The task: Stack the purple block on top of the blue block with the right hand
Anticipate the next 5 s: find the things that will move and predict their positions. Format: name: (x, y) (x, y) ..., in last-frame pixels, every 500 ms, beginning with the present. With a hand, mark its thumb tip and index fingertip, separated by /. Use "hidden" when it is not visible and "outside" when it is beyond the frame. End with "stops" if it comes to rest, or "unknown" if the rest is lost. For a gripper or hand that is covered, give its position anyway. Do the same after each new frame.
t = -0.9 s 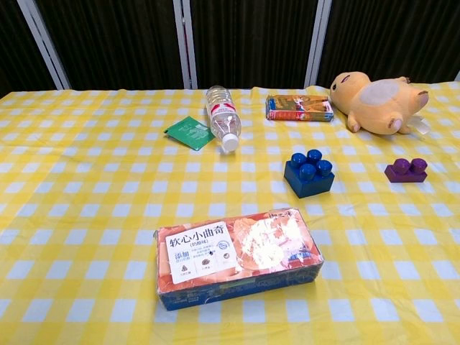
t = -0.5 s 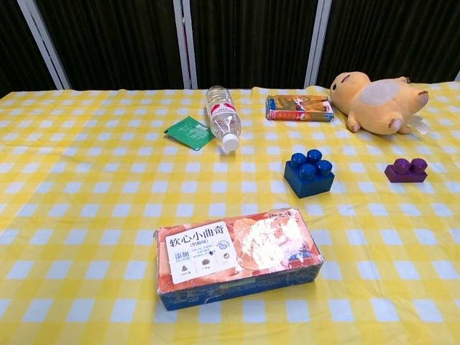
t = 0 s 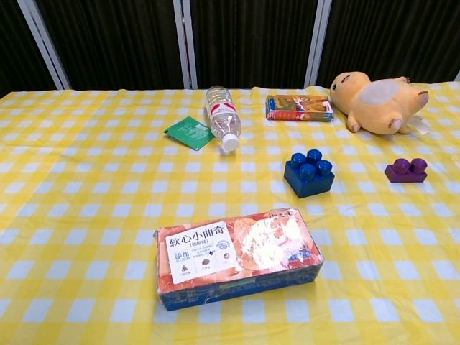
purple building block: (406, 171) (406, 171) (406, 171) (406, 171) (406, 171) (406, 171) (406, 171) (406, 171) (405, 171) (405, 159) (378, 142)
robot hand: outside outside (459, 165)/(435, 124) (444, 170)/(422, 133) (428, 177)/(410, 146) (422, 180)/(405, 153) (420, 182)/(407, 158) (413, 181)/(403, 161) (413, 177)/(404, 160) (411, 165)/(403, 148) (386, 148)/(376, 130)

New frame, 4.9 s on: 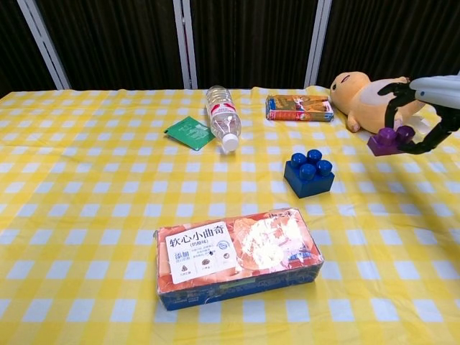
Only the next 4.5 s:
purple building block: (391, 142) (328, 144) (311, 147) (319, 154) (320, 161) (318, 166) (318, 170) stops
robot hand: (399, 147)/(389, 129) (336, 150)/(326, 132) (318, 153)/(309, 136) (326, 159)/(316, 142) (327, 166)/(317, 149) (326, 171)/(316, 155) (325, 174)/(316, 158) (323, 171)/(310, 148) (343, 155)/(314, 99) (431, 153)/(397, 78)

